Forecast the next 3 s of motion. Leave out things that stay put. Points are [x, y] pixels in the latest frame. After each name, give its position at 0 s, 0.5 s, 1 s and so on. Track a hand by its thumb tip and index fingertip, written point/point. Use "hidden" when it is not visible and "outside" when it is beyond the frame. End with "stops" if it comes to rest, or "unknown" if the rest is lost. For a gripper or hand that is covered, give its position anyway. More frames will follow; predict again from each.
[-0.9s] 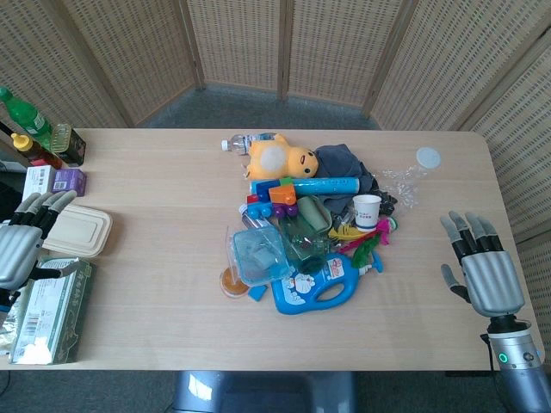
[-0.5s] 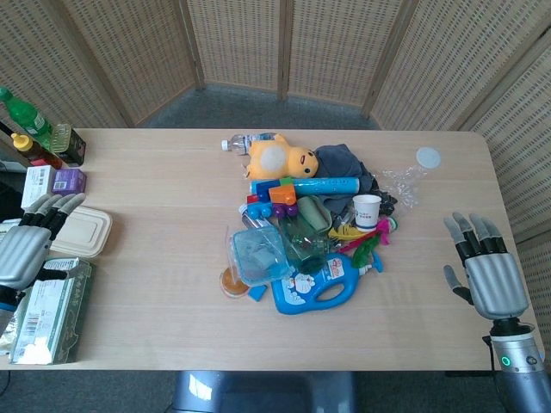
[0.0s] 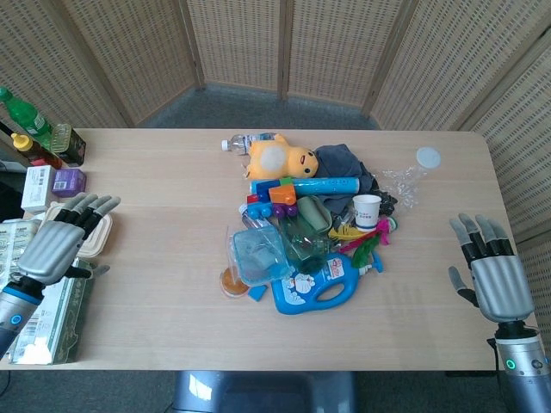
left robot hand: [108, 268]/[119, 200] [164, 276]/[196, 220] [205, 280]/[241, 235] [221, 286]/[254, 240] [234, 288]/[262, 241] [242, 289]/[267, 241] [244, 287]/[267, 249]
right robot hand: [451, 268]/[452, 220] [461, 271]/[464, 223] [471, 275]/[475, 225] [472, 276]/[476, 226] [475, 277]/[480, 227] stops

